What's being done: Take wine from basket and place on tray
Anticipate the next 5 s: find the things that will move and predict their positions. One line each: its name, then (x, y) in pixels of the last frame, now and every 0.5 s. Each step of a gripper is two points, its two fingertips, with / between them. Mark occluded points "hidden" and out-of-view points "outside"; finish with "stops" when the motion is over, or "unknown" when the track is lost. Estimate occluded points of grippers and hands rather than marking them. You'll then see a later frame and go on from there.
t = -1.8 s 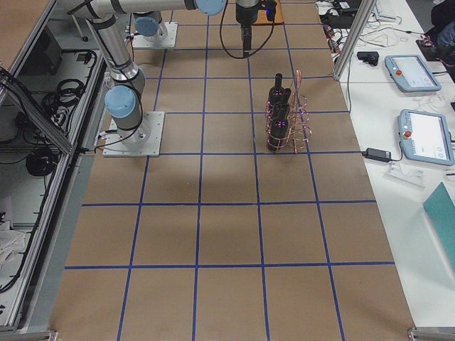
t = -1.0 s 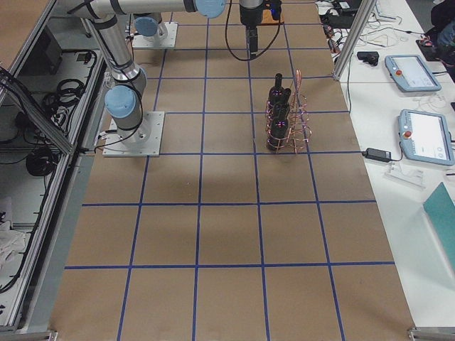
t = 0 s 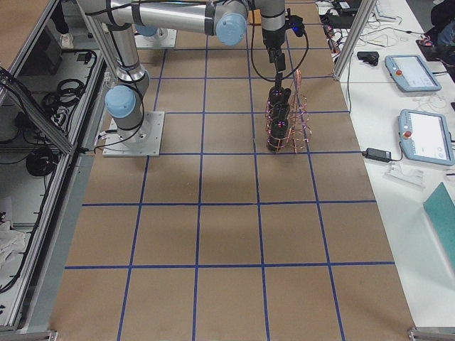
robot's right gripper: (272, 62)/(279, 75) (278, 73)/(284, 85) (282, 81)/(288, 92) (283, 85)/(289, 95) (285, 87)/(290, 98) (286, 89)/(291, 99) (287, 91)/(292, 100) (288, 93)/(292, 103) stops

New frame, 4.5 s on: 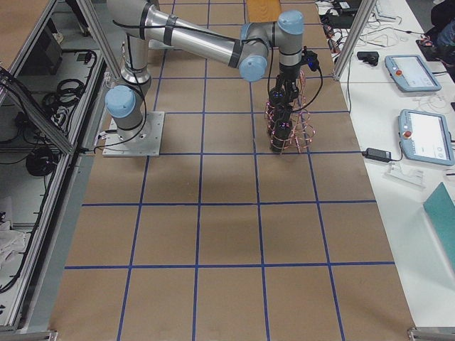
robot's right gripper: (288, 96)/(291, 102) (288, 95)/(292, 103) (287, 95)/(291, 104) (287, 96)/(290, 104) (286, 99)/(288, 104) (284, 99)/(286, 104) (283, 98)/(286, 105) (280, 98)/(284, 106) (279, 100)/(281, 105) stops

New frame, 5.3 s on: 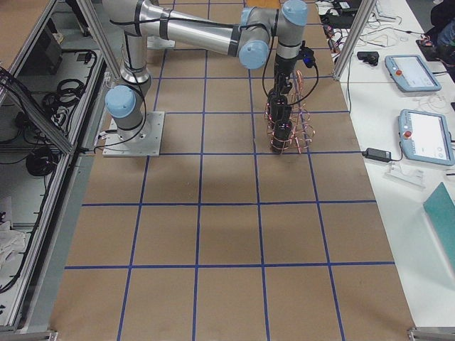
dark wine bottle: (279, 106) (272, 98) (264, 89) (255, 78) (249, 66) (244, 55) (240, 54) (235, 52) stops
robot's right gripper: (277, 91)/(280, 96) (267, 79)/(270, 85) (258, 72)/(261, 78) (252, 64)/(254, 69) (244, 43)/(245, 48) (237, 33)/(237, 38) (232, 33)/(232, 37) (229, 37)/(229, 41) (231, 33)/(231, 41) (237, 25)/(236, 37) (250, 33)/(250, 46)

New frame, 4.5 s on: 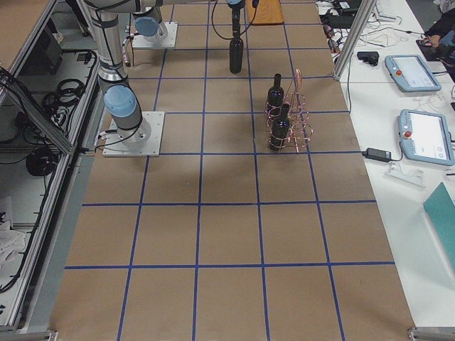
robot's left gripper: outside outside (235, 2)/(236, 12) (236, 16)/(238, 26) (234, 27)/(235, 37) (233, 27)/(234, 37) (234, 28)/(235, 37) (234, 31)/(234, 37) (235, 30)/(236, 33) (245, 12)/(246, 15) outside
robot's right gripper: (237, 25)/(236, 37) (249, 32)/(249, 45) (250, 40)/(252, 53) (250, 44)/(252, 58) (251, 50)/(253, 64) (251, 50)/(252, 64) (245, 45)/(246, 59) (243, 44)/(244, 58) (242, 46)/(242, 60) stops

